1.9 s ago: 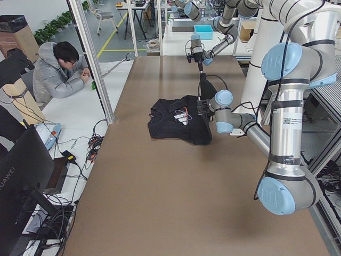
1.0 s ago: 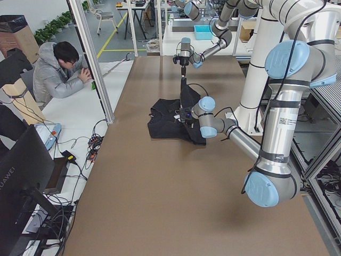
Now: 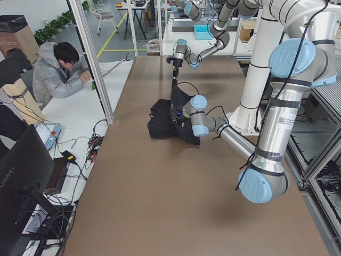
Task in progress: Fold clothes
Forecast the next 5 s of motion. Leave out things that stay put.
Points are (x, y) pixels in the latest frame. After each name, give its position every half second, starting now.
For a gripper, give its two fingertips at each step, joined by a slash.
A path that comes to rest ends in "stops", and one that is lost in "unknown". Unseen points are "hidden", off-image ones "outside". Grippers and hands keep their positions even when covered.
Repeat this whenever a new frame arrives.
left gripper: (182, 127)/(183, 126) (176, 128)/(177, 127) (170, 130)/(171, 130) (167, 129)/(168, 128) (164, 127)/(166, 126) (157, 127)/(161, 125) (152, 129)/(159, 125) stops
right gripper: (174, 80)/(175, 80) (171, 79)/(172, 79) (165, 81)/(166, 81) (162, 82)/(163, 82) (160, 83)/(162, 83) (159, 83)/(162, 83) (164, 85)/(167, 84) (175, 87)/(178, 86) (179, 90)/(181, 89) (182, 93)/(185, 91) (185, 95)/(187, 94)

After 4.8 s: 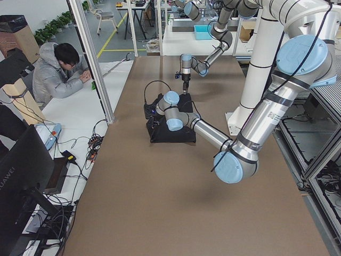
black T-shirt: (171, 119) (171, 119) (171, 119) (175, 119) (179, 118) (185, 117) (189, 118) stops
left gripper: (152, 128)/(159, 124) (152, 128)/(159, 124) (152, 128)/(159, 124) (151, 128)/(159, 124) (150, 128)/(158, 124) (150, 129)/(158, 125) (151, 129)/(159, 125) (161, 132)/(168, 129) (175, 138)/(182, 134) (182, 142)/(188, 138) (188, 146)/(194, 142)
right gripper: (184, 94)/(186, 93) (186, 96)/(187, 95) (187, 97)/(188, 97) (193, 93)/(194, 93) (201, 89)/(202, 89) (210, 88)/(212, 88) (212, 91)/(215, 90) (204, 91)/(207, 90) (198, 90)/(199, 89) (196, 91)/(198, 90) (195, 91)/(196, 90)

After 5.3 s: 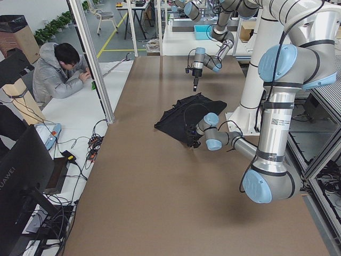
black T-shirt: (190, 118) (190, 118) (190, 118) (189, 117) (186, 118) (181, 120) (176, 121) (173, 121) (170, 121) stops
left gripper: (191, 148)/(197, 143) (191, 147)/(195, 144) (191, 145)/(193, 144) (190, 143)/(192, 142) (181, 140)/(183, 139) (161, 136)/(163, 136) (149, 133)/(151, 132) (144, 130)/(147, 127) (138, 126)/(144, 122) (136, 125)/(142, 120) (137, 128)/(143, 123)
right gripper: (194, 92)/(196, 91) (194, 92)/(196, 91) (194, 92)/(196, 91) (194, 92)/(196, 91) (194, 92)/(196, 91) (194, 92)/(196, 91) (192, 92)/(193, 91) (187, 93)/(189, 92) (183, 94)/(185, 93) (177, 96)/(180, 95) (171, 100)/(173, 99)

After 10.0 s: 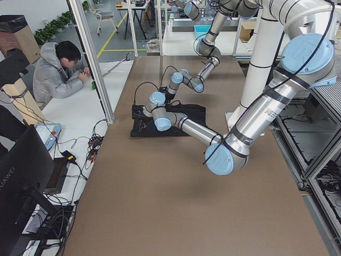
right gripper: (166, 108)/(167, 107) (167, 107)/(168, 106) (167, 106)/(169, 105) (166, 105)/(168, 104) (164, 105)/(166, 104) (163, 104)/(165, 103) (164, 104)/(165, 103) (166, 104)/(168, 103) (168, 104)/(171, 103) (171, 105)/(173, 103) (173, 106)/(176, 104)

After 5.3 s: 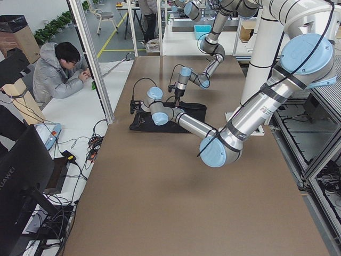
right gripper: (175, 107)/(177, 105) (177, 107)/(179, 105) (182, 106)/(183, 105) (185, 106)/(187, 105) (185, 107)/(187, 105) (185, 107)/(187, 105) (186, 107)/(188, 105) (190, 105)/(192, 103) (194, 105)/(196, 104) (198, 109)/(200, 107) (201, 111)/(202, 109)

